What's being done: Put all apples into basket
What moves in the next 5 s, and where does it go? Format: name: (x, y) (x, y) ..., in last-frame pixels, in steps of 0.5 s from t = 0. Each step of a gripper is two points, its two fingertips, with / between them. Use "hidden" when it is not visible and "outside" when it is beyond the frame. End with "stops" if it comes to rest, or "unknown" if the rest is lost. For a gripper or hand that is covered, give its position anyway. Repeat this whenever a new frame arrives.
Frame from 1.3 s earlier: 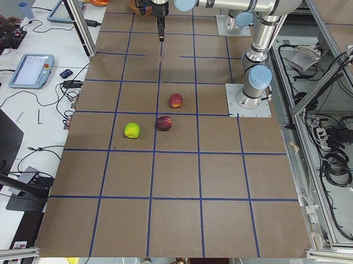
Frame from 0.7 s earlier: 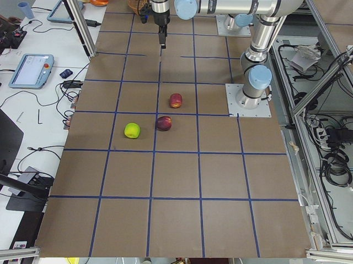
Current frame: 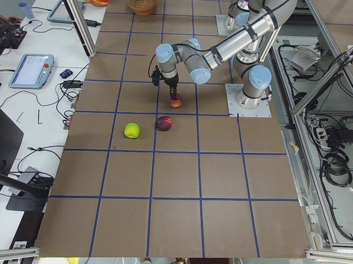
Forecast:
red-yellow apple: (176, 101) (175, 87) (174, 73) (173, 60) (173, 49) hidden hidden hidden hidden (172, 50) (171, 50)
robot's left gripper: (176, 100)/(176, 88) (178, 106)/(177, 94) (174, 94)/(173, 86) (173, 61)/(172, 54) (174, 52)/(172, 45) (169, 50)/(167, 40) (156, 56)/(156, 45) (156, 89)/(156, 77) (164, 117)/(162, 103) (167, 127)/(164, 113) (166, 130)/(164, 116)
robot's right gripper: outside outside outside outside outside outside (176, 8)/(176, 0) (173, 24)/(173, 16) (173, 42)/(173, 34) (172, 50)/(172, 41) (172, 53)/(171, 43)

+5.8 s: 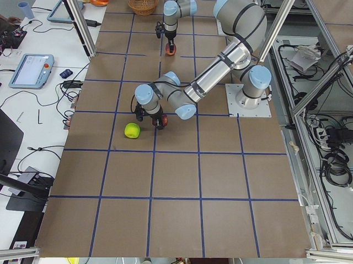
red-yellow apple: (171, 50) (158, 29) hidden hidden (143, 2) hidden hidden hidden hidden hidden hidden
dark red apple: (161, 120) (150, 100) (150, 87) (150, 73) (150, 61) (154, 58) (158, 54) (161, 52) hidden hidden (162, 52)
robot's left gripper: (162, 127)/(161, 115) (152, 105)/(151, 94) (151, 86)/(151, 75) (153, 83)/(153, 73) (151, 65)/(151, 56) (159, 53)/(159, 44) (163, 54)/(163, 45) (160, 53)/(160, 43) (155, 69)/(156, 59) (145, 104)/(148, 92) (139, 131)/(144, 118)
robot's right gripper: (171, 52)/(170, 46) (156, 28)/(156, 21) (146, 1)/outside outside outside outside outside outside outside (146, 14)/(144, 7) (149, 33)/(149, 25)

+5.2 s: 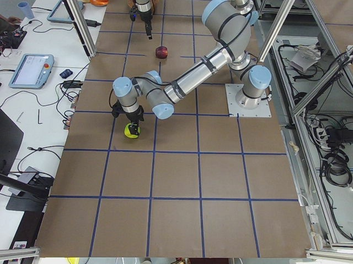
dark red apple: (162, 52) (162, 52) (162, 52) hidden (149, 20) hidden hidden hidden hidden hidden hidden
green apple: (132, 130) (132, 128) (135, 121) (146, 101) (153, 80) (156, 61) (159, 47) (163, 47) (164, 49) (165, 51) (165, 52)
robot's left gripper: (138, 135)/(142, 122) (135, 138)/(139, 125) (136, 128)/(139, 118) (150, 105)/(151, 94) (157, 87)/(156, 77) (159, 63)/(157, 55) (162, 49)/(161, 41) (167, 52)/(165, 45) (158, 53)/(156, 43) (155, 55)/(155, 44) (160, 49)/(163, 37)
robot's right gripper: (151, 39)/(151, 31) (157, 52)/(158, 44) (163, 58)/(163, 50) (162, 57)/(163, 50) (155, 38)/(154, 31) (147, 9)/(144, 3) outside outside outside outside (147, 15)/(145, 9)

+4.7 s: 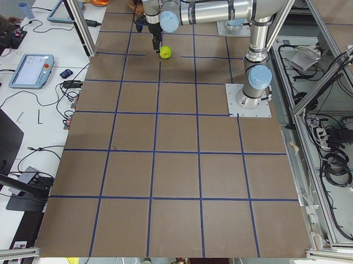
green apple: (165, 52) (165, 52) (165, 52) (165, 52) (165, 52) (160, 43) (153, 29) hidden hidden hidden (138, 1)
robot's left gripper: (158, 53)/(160, 42) (162, 45)/(165, 34) (165, 46)/(167, 36) (165, 47)/(167, 37) (166, 47)/(168, 36) (166, 46)/(168, 34) stops
robot's right gripper: (148, 4)/outside (148, 26)/(147, 19) (155, 47)/(155, 39) (161, 53)/(160, 44) (165, 58)/(164, 50) (164, 57)/(163, 51) (153, 37)/(152, 31) (144, 13)/(141, 8) (141, 1)/outside outside outside

